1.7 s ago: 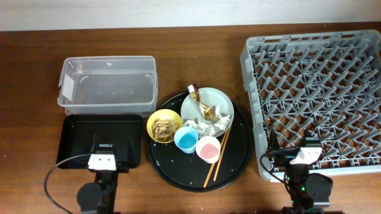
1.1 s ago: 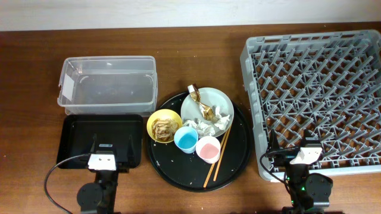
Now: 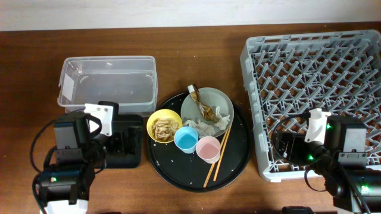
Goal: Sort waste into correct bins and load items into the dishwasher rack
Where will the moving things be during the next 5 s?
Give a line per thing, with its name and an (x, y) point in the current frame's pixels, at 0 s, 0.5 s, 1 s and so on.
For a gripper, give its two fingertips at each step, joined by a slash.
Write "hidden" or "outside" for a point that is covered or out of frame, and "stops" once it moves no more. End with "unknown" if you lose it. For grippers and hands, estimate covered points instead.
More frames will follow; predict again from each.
pink cup: (208, 149) (208, 149) hidden hidden (209, 110) (213, 107) (227, 106) (232, 105) (236, 104) (251, 105) (321, 113)
robot's left gripper: (111, 127)/(141, 129) (182, 138)/(198, 148) (214, 158)/(225, 168) (222, 153)/(222, 153) (196, 101)/(196, 101) (209, 100)/(209, 100) (222, 99)/(222, 99) (231, 98)/(231, 98) (231, 98)/(231, 98) (205, 96)/(210, 96) (146, 104)/(155, 103)
robot's right gripper: (272, 136)/(304, 139) (273, 138)/(304, 141) (276, 142)/(308, 149) (277, 142)/(309, 149) (258, 134)/(286, 130) (233, 131)/(241, 119) (232, 123)/(239, 106) (233, 120)/(238, 105) (233, 115)/(238, 101) (237, 111)/(246, 105) (315, 98)/(335, 104)

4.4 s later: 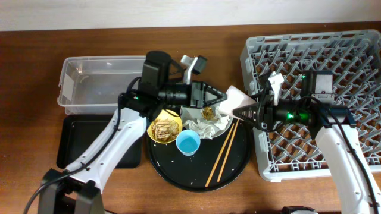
pink cup: (238, 103) (307, 111) (363, 119) (361, 130) (360, 136) (360, 136) (360, 136) hidden (360, 136) stops
blue cup: (188, 143) (188, 143) (188, 143) (188, 143) (188, 143) (188, 143) (188, 143) (188, 143) (189, 142) (190, 129) (201, 103)
robot's left gripper: (222, 97)/(226, 97) (147, 103)/(156, 103) (145, 104)/(154, 103) (145, 104)/(154, 103) (145, 104)/(154, 103) (145, 104)/(154, 103) (145, 104)/(154, 103) (170, 115)/(183, 118) (174, 137)/(185, 139) (184, 134)/(184, 134) (194, 102)/(194, 102)
robot's right gripper: (235, 111)/(241, 102) (295, 95)/(314, 99) (368, 113)/outside (360, 119)/outside (351, 110)/(368, 132) (311, 106)/(311, 106) (296, 111)/(297, 111) (260, 116)/(291, 115) (256, 131)/(289, 133) (261, 122)/(294, 123) (220, 122)/(230, 109)

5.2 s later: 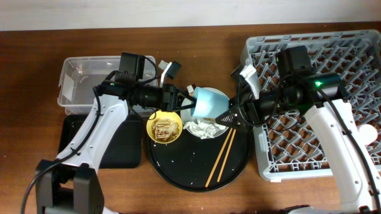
blue cup: (210, 103) (212, 103) (212, 102) (255, 99) (323, 104) (336, 128) (332, 137) hidden hidden hidden hidden
gold wrapper: (202, 104) (202, 104) (202, 104) (202, 104) (202, 104) (202, 104) (202, 104) (202, 104) (193, 98) (173, 84) (126, 88)
robot's left gripper: (199, 103)/(199, 103) (202, 105)/(202, 105) (202, 104)/(202, 104) (172, 109)/(181, 109) (134, 110)/(145, 108) (133, 109)/(145, 107) (130, 109)/(148, 107) (186, 90)/(202, 95) (199, 108)/(207, 110) (184, 88)/(184, 88) (128, 81)/(141, 78)
robot's right gripper: (217, 121)/(225, 106) (213, 116)/(221, 99) (213, 113)/(218, 99) (238, 112)/(252, 106) (345, 110)/(363, 120) (333, 130)/(349, 139) (318, 119)/(339, 134) (289, 130)/(316, 134) (286, 135)/(312, 140) stops

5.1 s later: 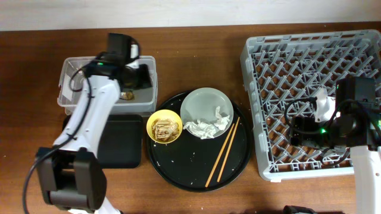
large crumpled white tissue: (201, 129) (201, 129) (176, 104) (144, 94) (134, 92) stops
small crumpled white tissue: (221, 119) (221, 119) (222, 121) (222, 121) (222, 121) hidden hidden hidden (145, 97) stops
robot's left gripper: (137, 82)/(150, 79) (203, 124)/(217, 130) (201, 112)/(201, 112) (134, 84)/(150, 81) (215, 103)/(231, 111) (215, 121)/(227, 127) (217, 125)/(217, 125) (143, 81)/(144, 81) (134, 109)/(147, 108) (128, 121)/(143, 119) (130, 130)/(146, 128)
robot's right gripper: (286, 135)/(314, 140) (286, 135)/(314, 140) (286, 135)/(314, 140) (286, 135)/(314, 140) (286, 135)/(314, 140) (286, 135)/(314, 140) (286, 135)/(315, 140) (286, 135)/(315, 140) (276, 124)/(301, 127) (218, 119)/(241, 115) (223, 116)/(238, 117)

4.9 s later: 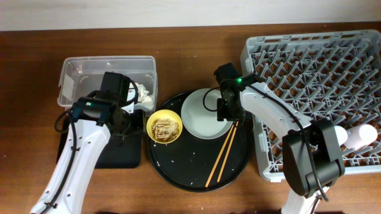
pale grey plate: (208, 114) (208, 114) (204, 117) (277, 61) hidden hidden hidden hidden (299, 72) stops
yellow bowl: (164, 126) (164, 126) (164, 129) (164, 129) (164, 129) (164, 129) (164, 129) (164, 129) (164, 129) (155, 129) (131, 130)
brown food scraps: (165, 129) (165, 129) (164, 132) (164, 132) (164, 132) (164, 132) (164, 132) (164, 132) (164, 132) (155, 132) (128, 135)
robot's left gripper: (130, 130)/(146, 128) (130, 129)/(146, 127) (130, 129)/(146, 127) (130, 126)/(146, 124) (130, 126)/(146, 124) (130, 125)/(146, 123) (155, 120)/(174, 121) (186, 136)/(201, 140) (176, 127)/(192, 131) (181, 136)/(181, 136) (143, 121)/(143, 121)
robot's right gripper: (223, 117)/(237, 117) (225, 119)/(236, 119) (230, 119)/(230, 119) (301, 58)/(301, 58) (339, 56)/(339, 56) (283, 76)/(305, 74) (253, 112)/(282, 112) (253, 114)/(281, 114) stops

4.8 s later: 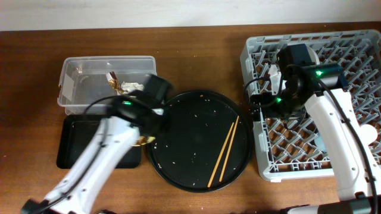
yellow bowl: (141, 128) (117, 134) (116, 126) (121, 121) (149, 123) (172, 125) (195, 126) (199, 127) (203, 128) (291, 74) hidden
brown food scraps: (140, 133) (111, 138) (115, 140) (119, 142) stops
robot's left gripper: (160, 129)/(160, 129) (125, 127)/(125, 127) (120, 114)/(120, 114) (113, 114)/(113, 114) (167, 123)/(167, 123) (207, 134)/(207, 134) (144, 126)/(164, 126) (115, 130)/(139, 123) stops
robot's right gripper: (251, 116)/(283, 115) (251, 117)/(283, 115) (252, 118)/(283, 116) (252, 118)/(283, 116) (252, 118)/(283, 117) (252, 119)/(283, 117) (240, 111)/(267, 109) (215, 126)/(228, 125) (214, 130)/(215, 130) (297, 73)/(297, 73) outside

